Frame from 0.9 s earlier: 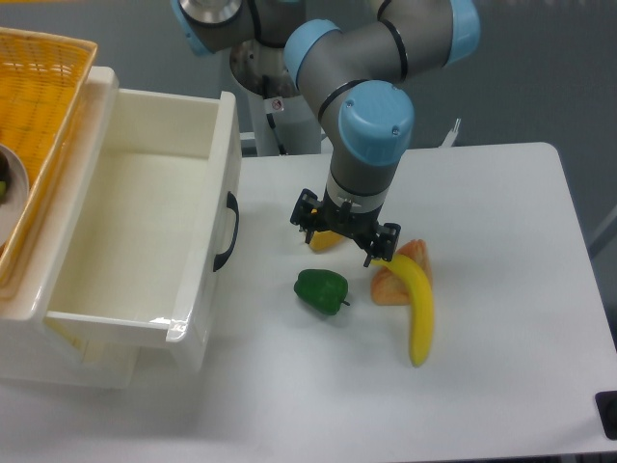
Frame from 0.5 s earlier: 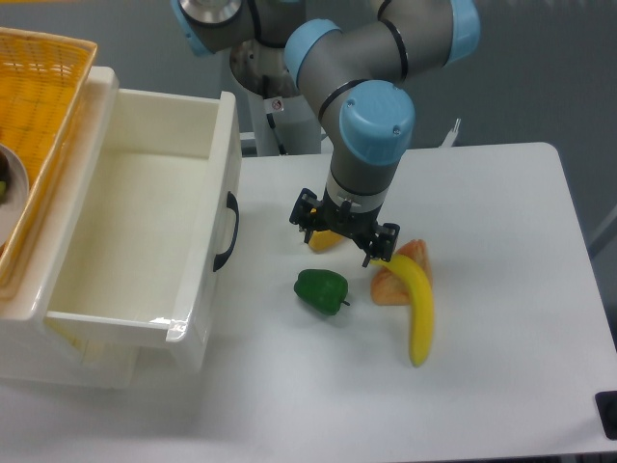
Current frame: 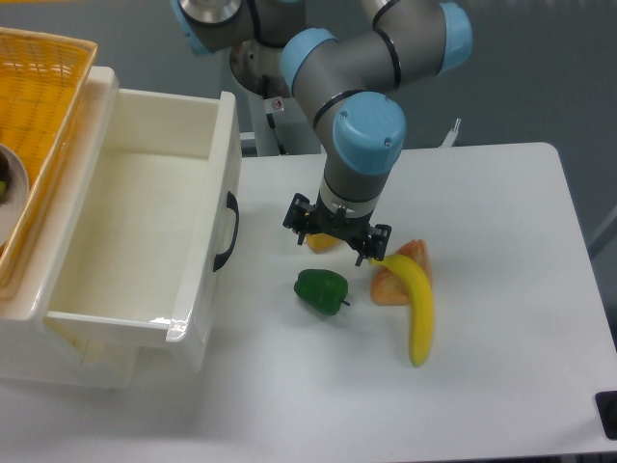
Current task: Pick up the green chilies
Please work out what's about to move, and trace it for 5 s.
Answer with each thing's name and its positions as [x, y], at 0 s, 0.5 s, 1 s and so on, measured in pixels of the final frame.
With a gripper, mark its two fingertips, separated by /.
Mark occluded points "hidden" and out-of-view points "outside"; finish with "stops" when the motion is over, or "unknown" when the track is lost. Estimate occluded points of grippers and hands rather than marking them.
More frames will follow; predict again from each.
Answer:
gripper: [353, 260]/[300, 240] [354, 255]/[299, 254] [347, 251]/[297, 267] [345, 253]/[299, 277] [353, 259]/[316, 294] [349, 268]/[311, 302] [342, 274]/[304, 307] [341, 275]/[304, 308] [341, 274]/[304, 307] [341, 279]/[305, 311] [337, 286]/[309, 311]

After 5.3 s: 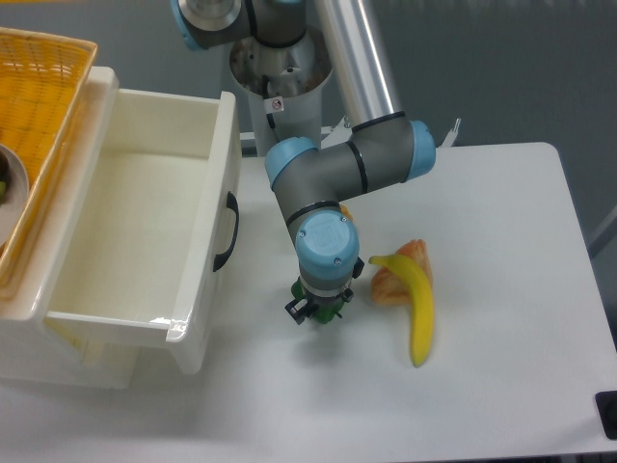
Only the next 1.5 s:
green pepper: [318, 299] [323, 300] [324, 286] [325, 276]
gripper: [333, 292]/[312, 310] [339, 295]/[315, 309] [345, 278]/[315, 285] [339, 275]/[308, 273]

